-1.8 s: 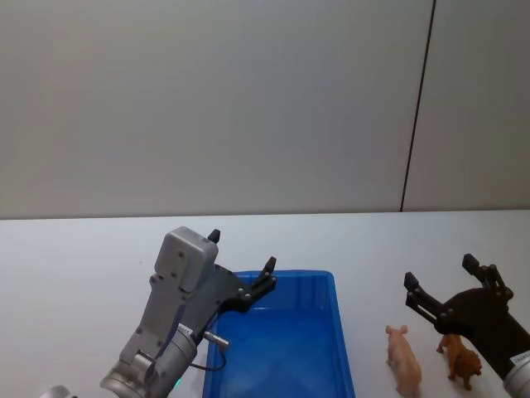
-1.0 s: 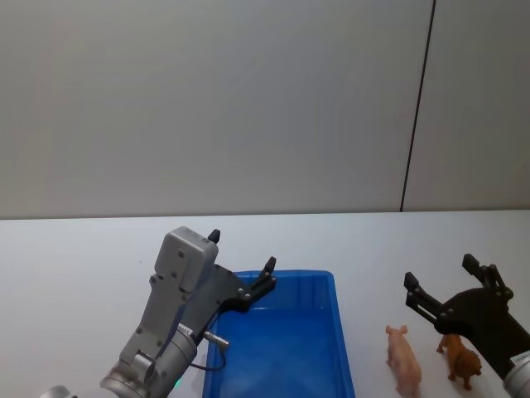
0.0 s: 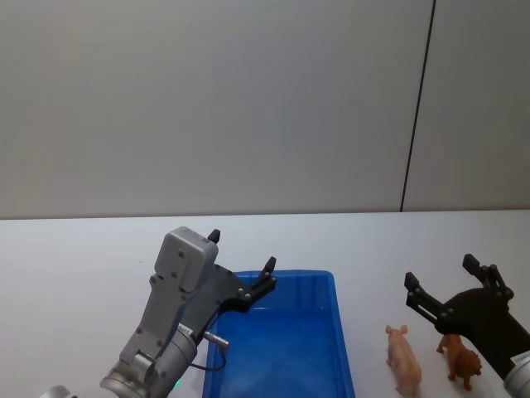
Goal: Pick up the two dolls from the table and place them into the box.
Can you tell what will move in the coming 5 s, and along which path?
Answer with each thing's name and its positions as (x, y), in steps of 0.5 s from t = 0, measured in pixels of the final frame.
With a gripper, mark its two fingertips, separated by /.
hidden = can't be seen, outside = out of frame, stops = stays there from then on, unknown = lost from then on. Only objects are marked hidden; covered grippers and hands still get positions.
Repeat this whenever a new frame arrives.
brown toy lion: (460, 356) (460, 356) (460, 356) (460, 356) (460, 356) (460, 355) (456, 339) (429, 312) (377, 295) (314, 328) (261, 377)
robot's right gripper: (408, 278)/(463, 259) (416, 292)/(470, 276) (425, 318)/(479, 303) (435, 344)/(488, 330) (442, 363)/(492, 350) (451, 364)/(477, 357) (452, 352)/(475, 346) (427, 322)/(449, 314) (375, 308)/(395, 297) (324, 307)/(342, 294) (303, 314)/(340, 290)

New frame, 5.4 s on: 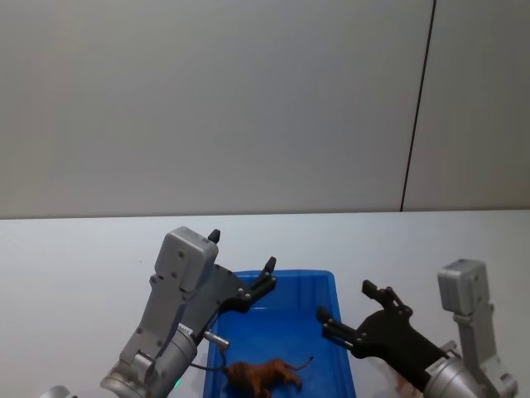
pink toy pig: (403, 362) (403, 362) (403, 362) (403, 362) (403, 362) (405, 352) (396, 323) (362, 320) (315, 338) (287, 348) (287, 348)
robot's right gripper: (319, 310)/(362, 286) (358, 317)/(407, 297) (382, 342)/(434, 326) (385, 365)/(437, 352) (385, 368)/(421, 360) (395, 361)/(414, 357) (392, 334)/(412, 329) (355, 310)/(374, 303) (304, 299)/(327, 287) (291, 292)/(333, 273) (324, 282)/(371, 266)

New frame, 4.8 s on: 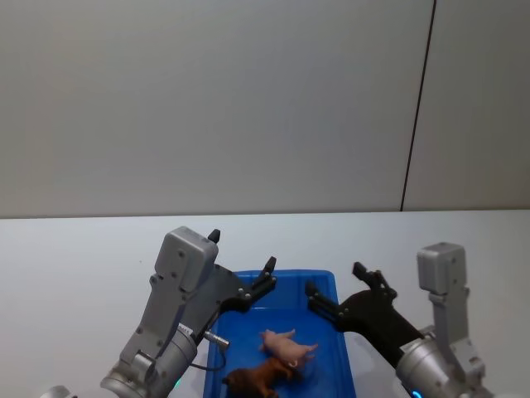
robot's left gripper: (215, 233)/(268, 260) (215, 233)/(268, 260) (215, 233)/(268, 260) (215, 233)/(268, 260) (209, 238)/(261, 263) (181, 253)/(232, 275) (146, 277)/(197, 297) (123, 310)/(175, 327) (119, 335)/(170, 352) (126, 356)/(167, 370) (139, 368)/(157, 374)
robot's right gripper: (308, 284)/(354, 267) (349, 283)/(399, 270) (373, 286)/(425, 276) (380, 287)/(432, 277) stops

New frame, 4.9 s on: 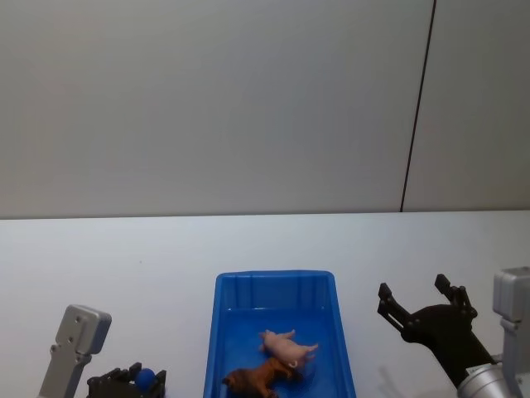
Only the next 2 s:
small blue toy: (148, 386) (148, 368) (165, 347) (209, 320) (253, 293)
robot's left gripper: (137, 368)/(159, 375) (141, 359)/(153, 364) (154, 322)/(164, 325) (200, 284)/(208, 289) (258, 262)/(273, 275)

